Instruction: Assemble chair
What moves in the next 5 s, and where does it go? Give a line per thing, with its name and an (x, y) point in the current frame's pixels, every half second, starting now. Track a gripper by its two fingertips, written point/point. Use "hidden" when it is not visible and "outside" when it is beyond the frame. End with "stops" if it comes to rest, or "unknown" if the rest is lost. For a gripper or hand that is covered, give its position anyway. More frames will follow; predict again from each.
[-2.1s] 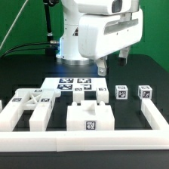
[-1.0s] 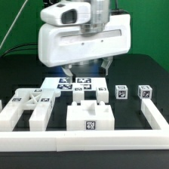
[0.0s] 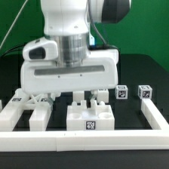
white chair seat: (90, 116) (90, 116) (101, 116) (106, 117) (122, 121) (132, 124) stops
gripper: (56, 109)/(86, 107) (65, 118)/(89, 116) (75, 117)/(79, 117) (76, 117)/(78, 117) (102, 125)/(104, 125) (106, 127)/(108, 127) (103, 127)/(110, 127) (92, 127)/(122, 127) (90, 122)/(121, 122) (88, 98)/(118, 96) (89, 90)/(116, 89)

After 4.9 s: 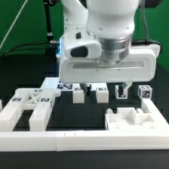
white chair leg: (102, 94) (102, 94) hidden hidden hidden hidden (106, 71) (114, 72) (137, 66) (146, 78) (149, 88)
gripper: (90, 94)/(118, 93) (90, 84)/(115, 84) (91, 91)/(115, 91) (91, 94)/(115, 94) (97, 94)/(108, 94) (98, 94)/(108, 94) (99, 73)/(111, 72) (102, 75)/(114, 74) (128, 62)/(141, 61) (140, 69)/(154, 68) (143, 78)/(156, 76)

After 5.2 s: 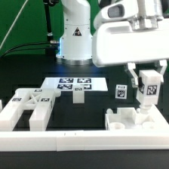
white chair leg: (149, 91) (150, 98) (152, 105) (153, 109) (153, 110) (153, 110) (153, 110) (153, 110) (151, 110) (149, 110) (153, 108)
gripper: (141, 85)/(154, 83) (146, 96)/(160, 95) (145, 102)/(158, 101) (146, 105)/(160, 103) (140, 106)/(166, 103) (137, 106)/(167, 102) (140, 106)/outside (131, 112)/(163, 108) (134, 107)/(160, 104) (141, 105)/(156, 106) (146, 104)/(159, 108)

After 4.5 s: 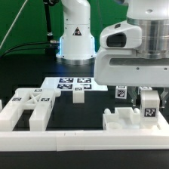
white chair leg: (149, 110) (153, 108) (155, 106) (150, 108) (149, 108) (151, 108) (152, 108) (152, 109) (152, 109) (152, 109) (153, 109)
gripper: (141, 105)/(156, 106) (146, 104)/(159, 108) (161, 105)/(167, 110) (142, 98)/outside (131, 100)/(165, 101) (142, 104)/(167, 104) (147, 104)/(162, 107) (148, 105)/(157, 108) (137, 104)/outside (135, 107)/(167, 105) (145, 107)/(162, 106)

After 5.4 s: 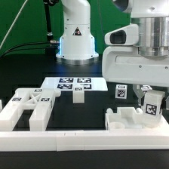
gripper: (147, 106)/(162, 107) (149, 106)/(160, 109) (138, 103)/outside (137, 108)/(167, 103) (146, 106)/(161, 105) (145, 104)/(160, 107) (146, 104)/(155, 109) (138, 105)/outside (134, 109)/(167, 106) (143, 108)/(160, 107) (143, 107)/(156, 110)

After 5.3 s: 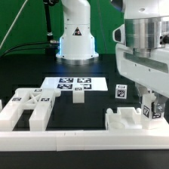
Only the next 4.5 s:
white chair leg: (153, 111) (153, 112) (153, 112) (153, 112) (153, 112) (153, 112) (153, 112) (153, 112) (153, 112) (149, 111)
gripper: (147, 105)/(156, 110) (140, 104)/(167, 110) (134, 107)/outside (137, 108)/(167, 107) (144, 107)/(160, 109) (144, 104)/(152, 109) (140, 103)/(155, 111) (131, 105)/(163, 111) (131, 107)/(166, 109) (141, 107)/(156, 109)

